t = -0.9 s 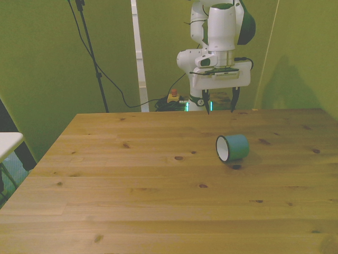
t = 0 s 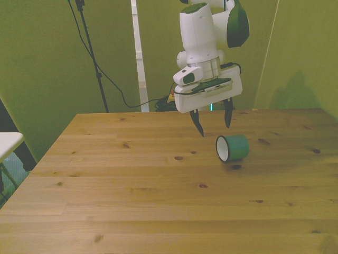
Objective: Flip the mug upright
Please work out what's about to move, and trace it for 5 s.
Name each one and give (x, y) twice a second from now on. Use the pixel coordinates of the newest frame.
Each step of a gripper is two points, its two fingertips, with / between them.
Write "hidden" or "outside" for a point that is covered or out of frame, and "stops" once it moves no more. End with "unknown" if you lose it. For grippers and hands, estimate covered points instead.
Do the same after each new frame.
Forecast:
teal enamel mug: (232, 148) (232, 148) (232, 148) (232, 148) (233, 148) (234, 148) (238, 147) (239, 145) (233, 141) (227, 138) (214, 140)
gripper: (203, 134)/(226, 126) (216, 138)/(236, 124) (217, 147)/(236, 131) (226, 147)/(241, 128) (237, 144)/(251, 123) (240, 143)/(253, 123) (240, 143)/(251, 125) (243, 139)/(248, 130) (247, 131)/(247, 130) (240, 122)/(240, 122) (223, 136)/(223, 136)

